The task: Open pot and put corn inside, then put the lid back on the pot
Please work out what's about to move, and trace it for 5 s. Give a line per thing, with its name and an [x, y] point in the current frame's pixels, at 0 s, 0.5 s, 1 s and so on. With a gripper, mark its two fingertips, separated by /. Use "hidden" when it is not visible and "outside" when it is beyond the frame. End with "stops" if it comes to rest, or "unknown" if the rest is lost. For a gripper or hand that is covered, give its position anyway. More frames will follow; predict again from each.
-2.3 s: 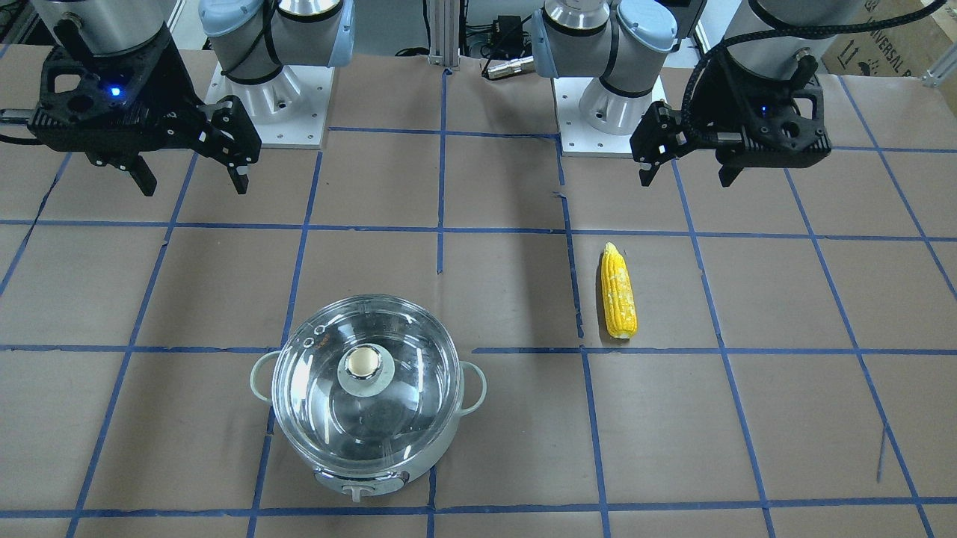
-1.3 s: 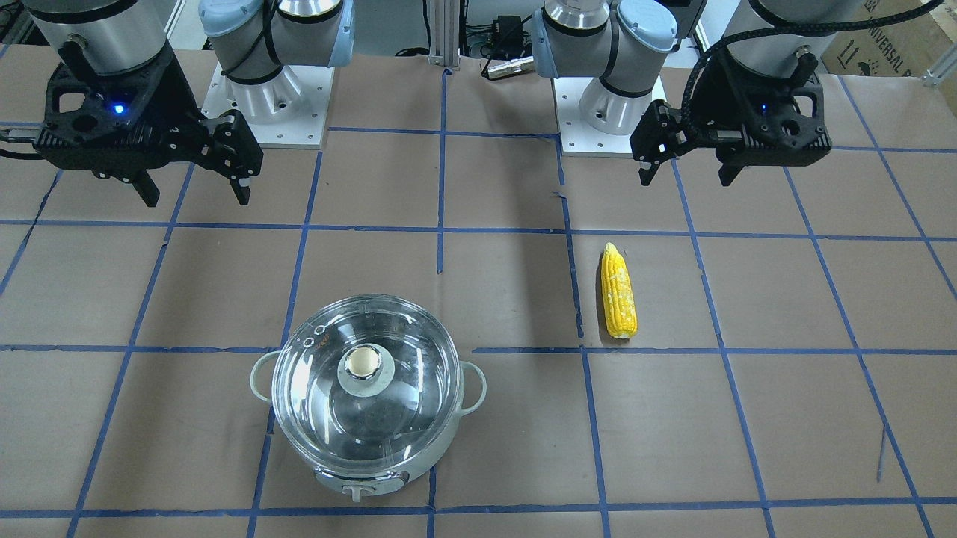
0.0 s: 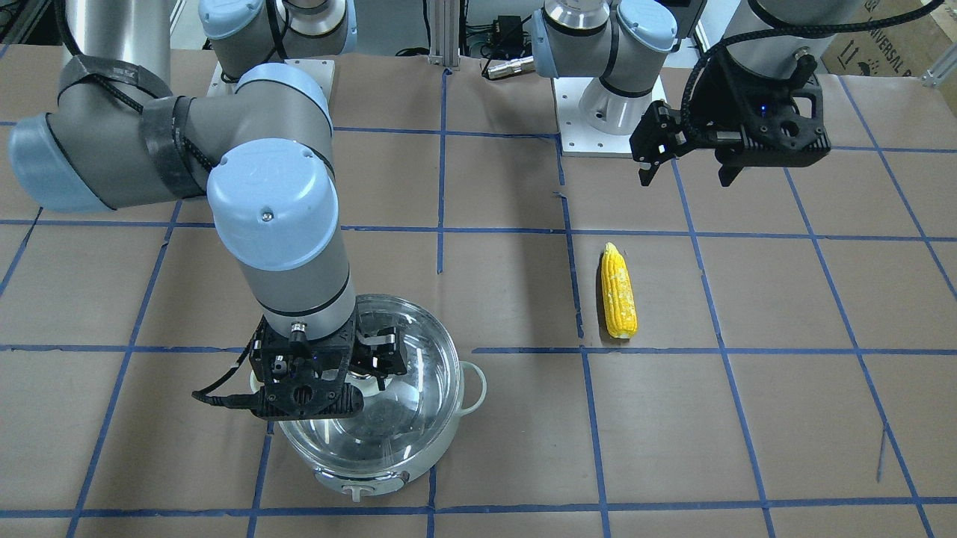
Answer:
glass pot lid: [366, 380] [366, 380] [366, 380] [365, 380] [363, 380] [344, 384] [325, 390] [267, 370] [206, 348] [155, 336] [124, 346]
robot's left gripper: [719, 181]/[646, 181] [718, 181]/[646, 181] [718, 182]/[646, 182] [718, 182]/[646, 182] [718, 182]/[646, 182] [719, 182]/[646, 182] [717, 180]/[645, 179] [683, 232]/[621, 228] [657, 289]/[603, 286] [649, 301]/[599, 297] [642, 304]/[601, 300]
robot's right gripper: [380, 383]/[304, 386] [388, 381]/[318, 384] [394, 370]/[326, 374] [394, 368]/[327, 372] [383, 372]/[340, 375] [376, 378]/[338, 381] [350, 382]/[307, 384] [295, 349]/[247, 349] [209, 326]/[158, 324] [168, 327]/[116, 325] [148, 336]/[95, 332]

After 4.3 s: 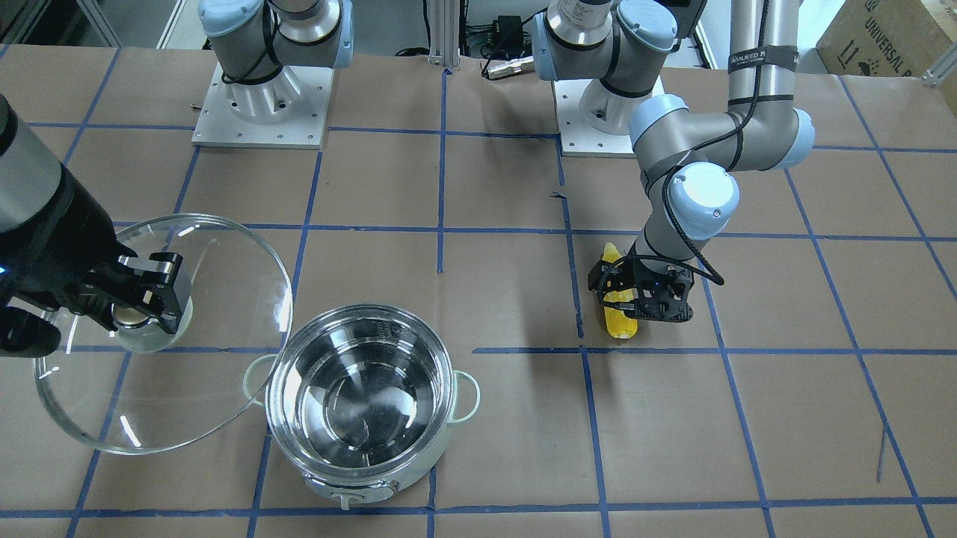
glass pot lid: [165, 333] [134, 343] [104, 353] [76, 362] [76, 362] [76, 362] [77, 362] [78, 362] [107, 371] [168, 391] [256, 404]
yellow corn cob: [618, 291] [615, 294] [612, 296] [599, 302] [499, 342] [425, 372] [398, 385] [371, 397] [365, 403] [381, 401] [386, 400]
robot's left gripper: [653, 299]/[602, 295] [643, 304]/[598, 299] [631, 305]/[610, 303] [612, 311]/[596, 310] [518, 344]/[500, 343] [416, 392]/[397, 390] [385, 405]/[366, 403] [412, 414]/[363, 410] [447, 403]/[376, 398] [591, 346]/[519, 344] [666, 233]/[597, 236]
robot's right gripper: [178, 326]/[126, 323] [158, 333]/[106, 330] [114, 351]/[61, 345] [83, 357]/[31, 350] [82, 357]/[30, 350] [84, 358]/[32, 350] [85, 358]/[33, 350] [85, 357]/[33, 349] [86, 357]/[33, 349] [153, 375]/[101, 369] [293, 405]/[245, 401]

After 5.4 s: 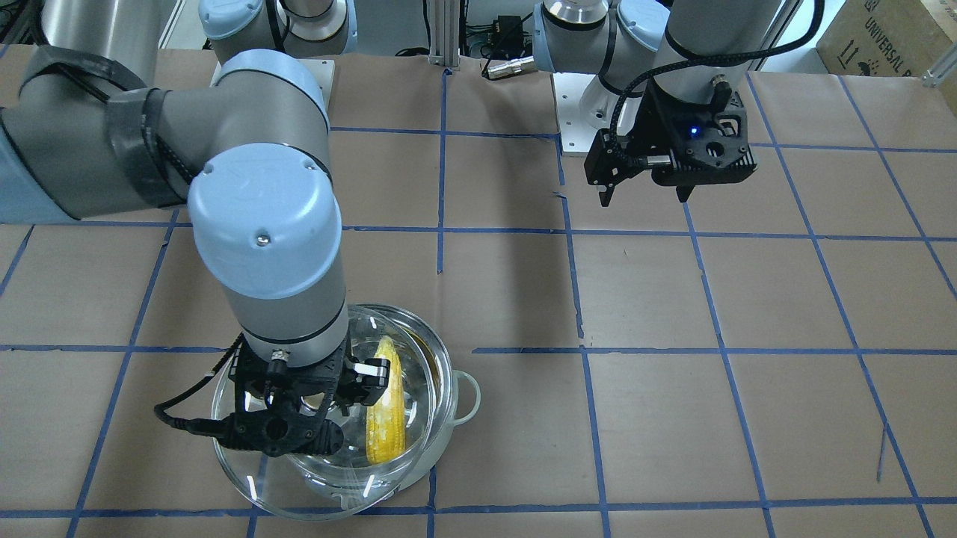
glass pot lid: [325, 411] [334, 412] [343, 413] [351, 413] [350, 399] [349, 391] stops
robot's left gripper: [677, 198]/[607, 202] [691, 197]/[616, 201] [684, 183]/[612, 185] [690, 181]/[617, 182] [730, 187]/[656, 188] [734, 194]/[659, 194] stops
robot's right gripper: [343, 407]/[299, 404] [368, 414]/[327, 412] [374, 413]/[334, 411] [374, 409]/[334, 408] [373, 398]/[334, 397] [369, 384]/[331, 382] stops

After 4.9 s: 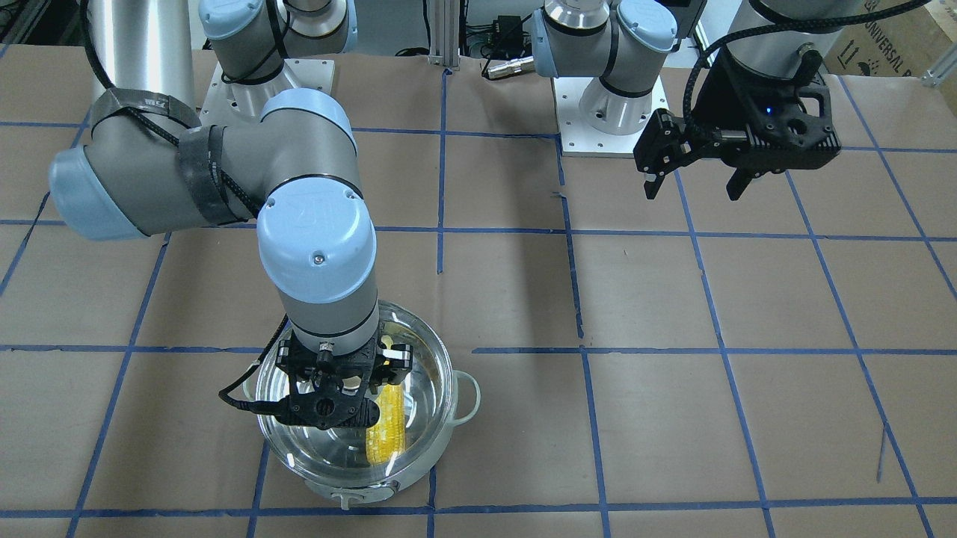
robot's right gripper: [373, 386]/[334, 384] [373, 384]/[335, 383] [373, 380]/[335, 378] [373, 382]/[335, 381] [380, 383]/[326, 381] [370, 394]/[310, 392] [318, 389]/[249, 387] [245, 337]/[170, 334] [255, 275]/[184, 274] [269, 226]/[184, 225] [274, 213]/[193, 211]

